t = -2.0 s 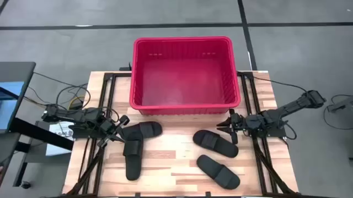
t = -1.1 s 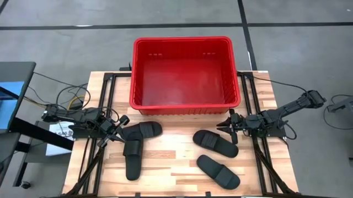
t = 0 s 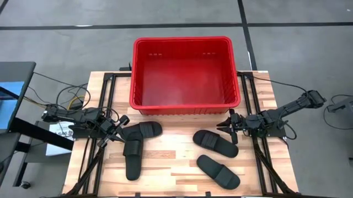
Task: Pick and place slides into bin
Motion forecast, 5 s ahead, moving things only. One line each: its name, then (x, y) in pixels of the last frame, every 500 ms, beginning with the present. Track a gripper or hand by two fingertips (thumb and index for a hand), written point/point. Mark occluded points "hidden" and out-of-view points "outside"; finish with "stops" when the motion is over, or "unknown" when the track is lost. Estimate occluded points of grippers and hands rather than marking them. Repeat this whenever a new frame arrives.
robot's left gripper: (127, 143)/(126, 144) (127, 143)/(126, 144) (130, 138)/(130, 139) (137, 124)/(136, 124) (117, 111)/(117, 111) (101, 104)/(101, 104) (104, 98)/(104, 99) (107, 117)/(106, 117) (112, 128)/(112, 128) (118, 141)/(117, 142) (121, 146)/(121, 146)

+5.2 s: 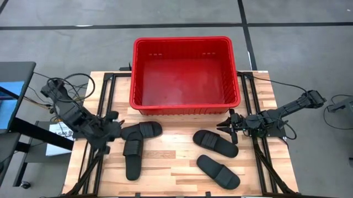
robot's left gripper: (122, 136)/(122, 136) (126, 141)/(126, 141) (130, 142)/(129, 144) (130, 145)/(128, 150) (133, 132)/(131, 137) (136, 129)/(135, 133) (136, 128)/(135, 133) (136, 129)/(135, 134) stops

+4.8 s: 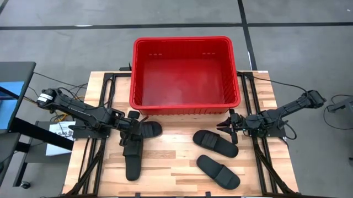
black slide sandal: (133, 156) (132, 159) (131, 161) (131, 160) (133, 157) (141, 142) (151, 124) (160, 105) (156, 96) (152, 87) (148, 78)
robot's left gripper: (139, 130)/(137, 135) (138, 134)/(138, 135) (136, 137)/(136, 137) (134, 135)/(134, 135) (132, 134)/(132, 134) (136, 123)/(136, 123) (143, 108)/(143, 108) (149, 79)/(149, 79) (139, 52)/(139, 52) (143, 47)/(143, 48) (148, 59)/(148, 59)

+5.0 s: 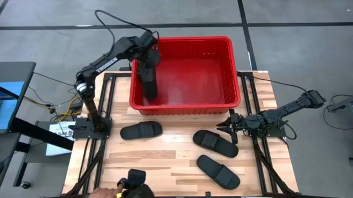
black slide sandal: (148, 78) (151, 82) (152, 86) (152, 88) stops
human hand: (118, 194)/(121, 185) (122, 194)/(127, 186) (125, 194)/(132, 186) (128, 192)/(133, 185) (132, 189)/(137, 180) (131, 187)/(137, 178) (130, 187)/(136, 177) (127, 192)/(134, 182) outside outside outside
robot's left gripper: (148, 59)/(148, 59) (152, 68)/(152, 68) (154, 66)/(154, 66) (153, 69)/(153, 69) (155, 70)/(155, 70) (155, 69)/(155, 70) (155, 67)/(155, 71) (157, 61)/(158, 65) (164, 53)/(164, 58) (159, 62)/(157, 68) (151, 56)/(151, 62)

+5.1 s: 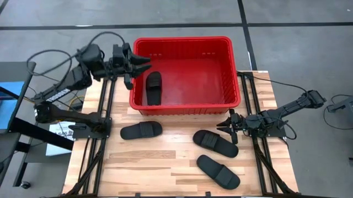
robot's left gripper: (151, 60)/(152, 65) (153, 68)/(153, 73) (153, 68)/(153, 73) (153, 68)/(153, 73) (153, 68)/(153, 73) (153, 68)/(153, 73) (153, 68)/(153, 73) (153, 69)/(153, 74) (153, 67)/(153, 72) (154, 72)/(153, 77) (144, 70)/(144, 76)
robot's right gripper: (217, 128)/(216, 126) (216, 124)/(216, 122) (216, 124)/(216, 122) (218, 133)/(218, 133) (220, 139)/(220, 138) (220, 137)/(220, 135) (218, 137)/(218, 135) (217, 134)/(217, 132) (215, 135)/(215, 133) (213, 139)/(213, 137) (211, 136)/(212, 135)

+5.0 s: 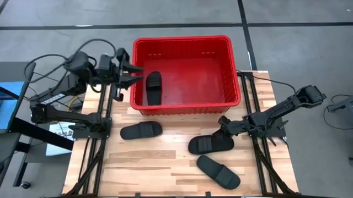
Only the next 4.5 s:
black slide sandal: (211, 144) (208, 143) (205, 144) (203, 147) (203, 146) (203, 146) (203, 146) (200, 147) (200, 146) (196, 139)
robot's left gripper: (144, 70)/(144, 76) (131, 41)/(134, 48) (131, 39)/(135, 46) (131, 39)/(135, 46) (132, 40)/(136, 46) (132, 40)/(136, 46) (132, 40)/(136, 46) (132, 40)/(136, 46) (132, 40)/(136, 46) (134, 43)/(137, 49)
robot's right gripper: (211, 136)/(212, 135) (207, 134)/(208, 133) (207, 137)/(207, 135) (204, 143)/(205, 141) (206, 141)/(207, 137) (204, 139)/(204, 134) (203, 141)/(203, 135) (197, 140)/(197, 137) (199, 139)/(199, 139) (201, 132)/(201, 132)

